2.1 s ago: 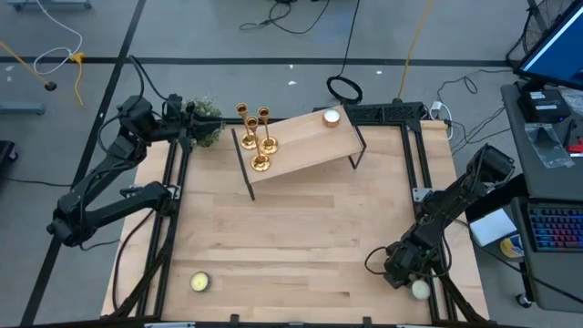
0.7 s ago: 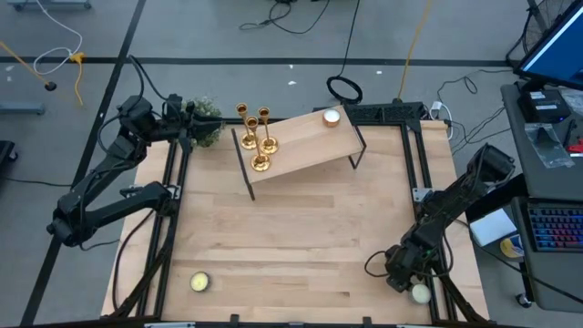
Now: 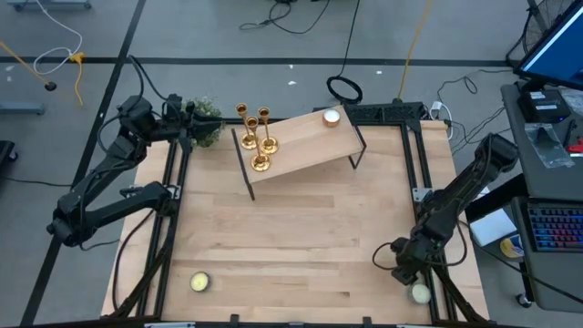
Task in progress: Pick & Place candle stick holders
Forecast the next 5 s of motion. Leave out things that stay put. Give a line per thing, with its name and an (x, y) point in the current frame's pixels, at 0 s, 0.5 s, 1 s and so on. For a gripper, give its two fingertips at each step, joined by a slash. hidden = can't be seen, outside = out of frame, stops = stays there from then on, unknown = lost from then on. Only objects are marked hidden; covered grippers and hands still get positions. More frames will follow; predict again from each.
robot's right gripper: (414, 288)/(425, 279) (415, 295)/(425, 285) (416, 301)/(426, 292) (406, 302)/(419, 295) (404, 300)/(418, 295) (403, 294)/(416, 288) (394, 298)/(407, 293) (390, 295)/(401, 289) (390, 279)/(393, 263) (400, 283)/(393, 266) (420, 294)/(410, 277)

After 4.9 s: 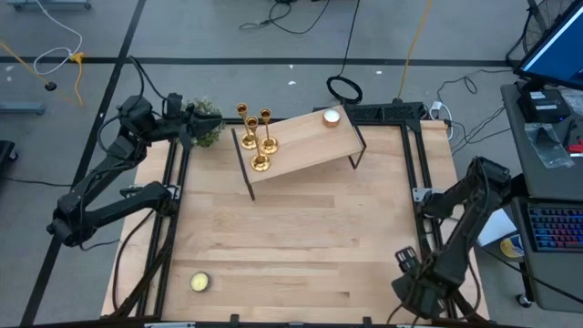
robot's right gripper: (419, 294)/(410, 276) (418, 292)/(408, 276) (416, 289)/(407, 273) (415, 291)/(406, 275) (415, 289)/(406, 272) (394, 261)/(387, 245) (385, 252)/(380, 236) (392, 260)/(387, 244) (386, 267)/(380, 250) (388, 262)/(383, 244) (393, 260)/(387, 236)

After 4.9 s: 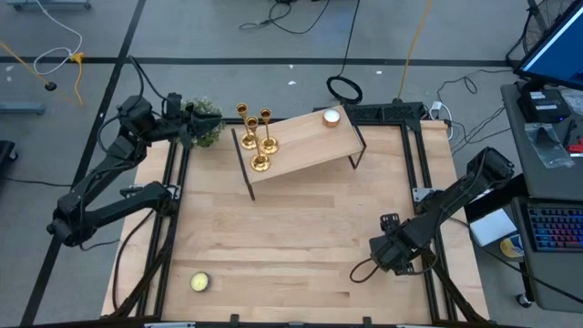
robot's right gripper: (393, 259)/(388, 235) (390, 261)/(384, 238) (385, 261)/(380, 238) (386, 261)/(381, 241) (384, 261)/(380, 243) (357, 226)/(353, 207) (323, 144)/(326, 124) (309, 125)/(312, 108) (306, 122)/(310, 107) (308, 125)/(312, 110) (307, 127)/(311, 110)

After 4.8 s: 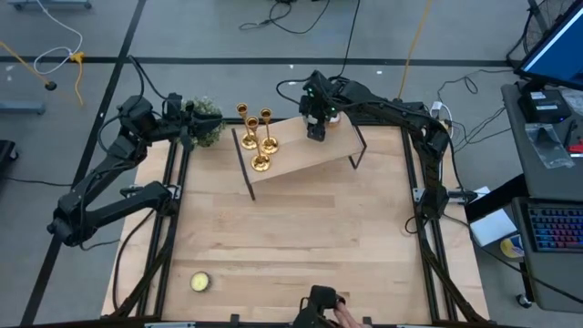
robot's left gripper: (222, 117)/(222, 120) (222, 117)/(222, 120) (222, 117)/(222, 120) (222, 117)/(222, 120) (222, 117)/(222, 120) (206, 124)/(205, 128) (196, 146)/(195, 150) (194, 172)/(195, 174) (181, 203)/(184, 204) (184, 242)/(189, 244) (183, 276)/(188, 279)
robot's right gripper: (308, 125)/(312, 110) (306, 129)/(309, 112) (307, 130)/(310, 112) (306, 129)/(310, 110) (308, 131)/(311, 111) (340, 149)/(346, 128) (358, 151)/(368, 134) stops

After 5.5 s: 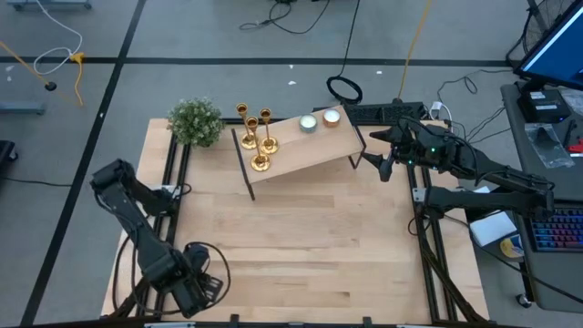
robot's left gripper: (191, 281)/(198, 285) (183, 278)/(203, 287) (184, 276)/(207, 287) (186, 280)/(208, 291) (187, 278)/(208, 289) (190, 280)/(211, 291) (192, 280)/(209, 289) (197, 279)/(214, 286) (212, 269)/(228, 276) (239, 257)/(255, 266) (277, 232)/(291, 242)
robot's right gripper: (361, 150)/(369, 133) (361, 150)/(369, 132) (361, 150)/(369, 133) (361, 150)/(369, 132) (361, 150)/(369, 132) (361, 150)/(369, 133) (361, 150)/(369, 133) (360, 152)/(367, 137) (353, 167)/(356, 152) (354, 187)/(351, 168) (346, 223)/(336, 202)

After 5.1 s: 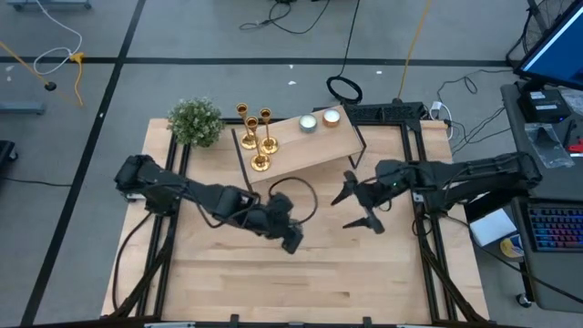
yellow candle in silver tin: hidden (322, 217) (320, 219) (318, 221) (317, 223) (316, 223) (316, 223) (314, 229) (313, 245) (335, 279) (383, 307)
robot's left gripper: (288, 229)/(301, 239) (317, 216)/(328, 228) (313, 224)/(323, 238) (313, 224)/(323, 238) (312, 225)/(323, 238) (313, 224)/(324, 237) (313, 224)/(324, 236) (311, 227)/(322, 239) (310, 230)/(322, 242) (309, 229)/(321, 243) (301, 223)/(314, 237)
robot's right gripper: (341, 225)/(331, 204) (330, 214)/(325, 192) (332, 216)/(328, 195) (322, 222)/(316, 202) (317, 229)/(310, 212) (314, 225)/(308, 211) (313, 224)/(309, 214) (314, 225)/(310, 217) (315, 224)/(313, 216) (316, 217)/(315, 213) (341, 209)/(341, 205)

